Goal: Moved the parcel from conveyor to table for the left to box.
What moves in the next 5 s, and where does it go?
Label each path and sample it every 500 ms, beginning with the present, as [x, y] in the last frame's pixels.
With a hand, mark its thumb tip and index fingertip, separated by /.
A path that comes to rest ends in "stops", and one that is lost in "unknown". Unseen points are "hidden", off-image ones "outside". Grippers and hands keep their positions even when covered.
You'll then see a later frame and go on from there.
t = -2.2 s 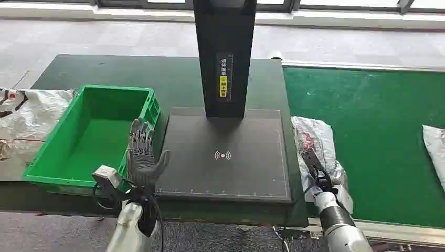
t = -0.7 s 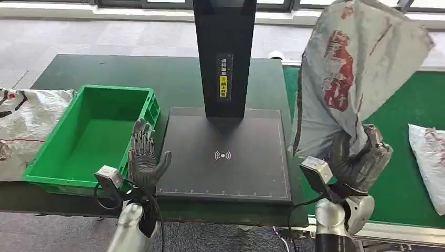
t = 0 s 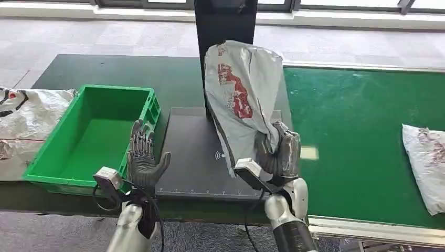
white bag parcel with bold red print: [241, 106] [227, 132] [223, 145] [221, 149] [227, 161] [229, 164] [229, 164] [229, 164] [229, 164] [229, 165] [225, 164]
white bag parcel with faded red print: [432, 168] [430, 168] [426, 168] [423, 168] [419, 168] [415, 168] [410, 168] [406, 168] [401, 168] [396, 168] [392, 168]
left robot hand: [168, 154]/[147, 125] [168, 154]/[148, 127] [171, 156]/[151, 129] [171, 157]/[151, 129] [169, 156]/[148, 128] [175, 157]/[150, 126] [208, 156]/[184, 117] [240, 156]/[228, 126] [247, 161]/[241, 142] [245, 166]/[240, 152] [239, 166]/[233, 158]
right robot hand: [260, 135]/[277, 124] [241, 151]/[255, 139] [234, 163]/[250, 146] [235, 165]/[248, 142] [280, 139]/[338, 107] [311, 132]/[405, 102] [329, 131]/[439, 108] [332, 129]/[442, 110] stops

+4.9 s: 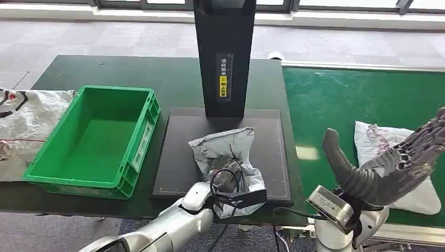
white bag parcel with bold red print: [228, 168] [203, 142] [141, 91] [74, 100] [58, 121] [74, 135] [91, 142] stops
white bag parcel with faded red print: [393, 168] [388, 167] [382, 166] [377, 166] [372, 165] [367, 165] [362, 164] [356, 163] [350, 162] [344, 162] [339, 162]
left robot hand: [242, 168]/[236, 161] [222, 145]/[214, 136] [166, 95]/[159, 85] [98, 94]/[87, 88] [78, 110]/[63, 104] [81, 121]/[57, 106] [92, 127]/[60, 104] [109, 128]/[77, 115] [131, 132]/[102, 119] [150, 137]/[123, 115] [154, 138]/[127, 116]
right robot hand: [331, 130]/[442, 110] [332, 131]/[443, 113] [335, 134]/[444, 118] [333, 136]/[444, 119] [333, 138]/[444, 120] [332, 138]/[443, 120] [332, 136]/[434, 115] [334, 132]/[413, 106] [343, 139]/[407, 116] [354, 154]/[411, 143] [347, 160]/[394, 151]

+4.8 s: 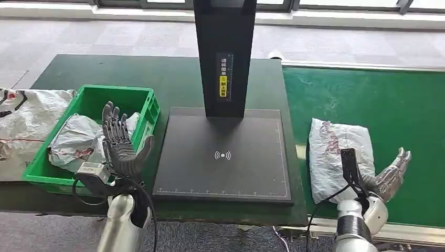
white bag parcel with faded red print: [341, 162] [337, 162] [331, 161] [326, 158] [326, 156] [331, 108] [306, 108] [281, 108] [263, 119] [248, 131] [243, 141]
wrinkled white bag parcel: hidden [444, 138] [443, 142] [442, 147] [442, 151] [441, 155] [440, 159] [439, 164] [437, 167] [435, 170] [433, 171]
left robot hand: [152, 137]/[125, 116] [157, 139]/[130, 116] [159, 142]/[131, 119] [160, 145]/[131, 122] [156, 150]/[126, 127] [154, 152]/[123, 129] [153, 151]/[123, 129] [153, 151]/[123, 129] [155, 152]/[125, 130] [158, 153]/[128, 131] [161, 155]/[131, 132]
right robot hand: [351, 157]/[402, 149] [341, 166]/[382, 155] [334, 163]/[361, 162] [330, 159]/[348, 162] [330, 155]/[348, 152] [331, 128]/[355, 120] [311, 126]/[334, 115] [291, 125]/[312, 110] [263, 133]/[281, 117] [239, 141]/[254, 124] [233, 146]/[248, 130]

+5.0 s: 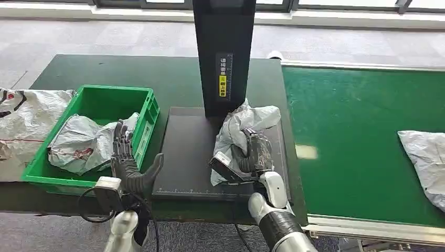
white bag parcel with faded red print: [243, 141] [242, 146] [247, 155] [247, 155] [247, 156] [248, 156] [250, 156] [250, 155] [252, 152] [248, 156] [267, 172]
wrinkled white bag parcel: [433, 171] [431, 172] [428, 173] [425, 173] [421, 174] [418, 174] [414, 174] [409, 175] [403, 175] [398, 175] [395, 176]
left robot hand: [161, 155]/[131, 132] [161, 155]/[131, 133] [165, 156]/[135, 132] [185, 158]/[156, 127] [217, 155]/[191, 117] [249, 151]/[232, 114] [254, 159]/[246, 136] [255, 160]/[252, 140] [254, 167]/[250, 155] [251, 166]/[245, 155] [281, 183]/[276, 171]
right robot hand: [233, 146]/[248, 130] [231, 144]/[259, 120] [249, 130]/[298, 96] [278, 128]/[358, 89] [296, 127]/[400, 86] [300, 128]/[410, 86] [304, 128]/[418, 86] [305, 129]/[420, 87] [305, 129]/[421, 87] [305, 129]/[420, 88] [310, 132]/[421, 98]

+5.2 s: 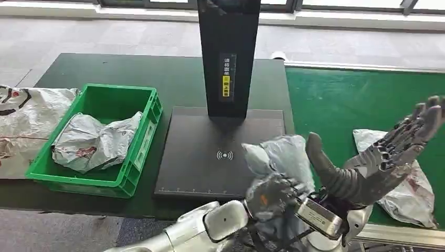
white bag parcel with faded red print: [282, 182] [108, 87] [117, 106] [102, 116] [102, 124] [105, 126] [107, 127] [108, 129] stops
wrinkled white bag parcel: [395, 176] [383, 173] [379, 173] [374, 173] [369, 173] [364, 173] [358, 173] [353, 172] [347, 172] [341, 171] [336, 170]
left robot hand: [302, 195]/[298, 182] [126, 93]/[109, 74] [104, 97]/[87, 79] [90, 102]/[72, 86] [90, 107]/[74, 94] [94, 107]/[71, 88] [100, 110]/[68, 85] [96, 117]/[57, 94] [81, 120]/[44, 122] [91, 123]/[58, 102] [112, 132]/[86, 101]
right robot hand: [313, 134]/[421, 105] [316, 139]/[424, 110] [315, 139]/[423, 110] [315, 139]/[423, 109] [313, 139]/[418, 109] [309, 139]/[410, 107] [304, 137]/[401, 106] [297, 135]/[387, 102] [317, 132]/[391, 106] [346, 136]/[412, 117] [346, 146]/[405, 128]

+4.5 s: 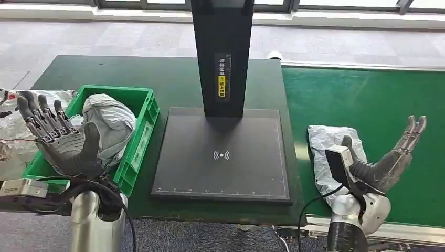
wrinkled white bag parcel: [341, 171] [336, 170] [331, 169] [325, 167] [321, 167] [318, 166] [319, 165] [321, 147] [322, 120] [272, 101] [253, 106]
left robot hand: [91, 123]/[58, 102] [112, 132]/[86, 101] [133, 142]/[113, 100] [154, 147]/[135, 107] [160, 149]/[140, 110] [160, 151]/[140, 112] [158, 153]/[139, 112] [158, 154]/[138, 113] [159, 155]/[138, 113] [156, 152]/[136, 116] [156, 152]/[136, 116]
right robot hand: [346, 136]/[412, 117] [346, 146]/[405, 128] [346, 155]/[398, 140] [336, 163]/[376, 154] [325, 166]/[355, 161] [322, 163]/[341, 166] [323, 160]/[338, 165] [326, 149]/[341, 151] [330, 132]/[346, 131] [280, 123]/[295, 115] [252, 128]/[265, 118]

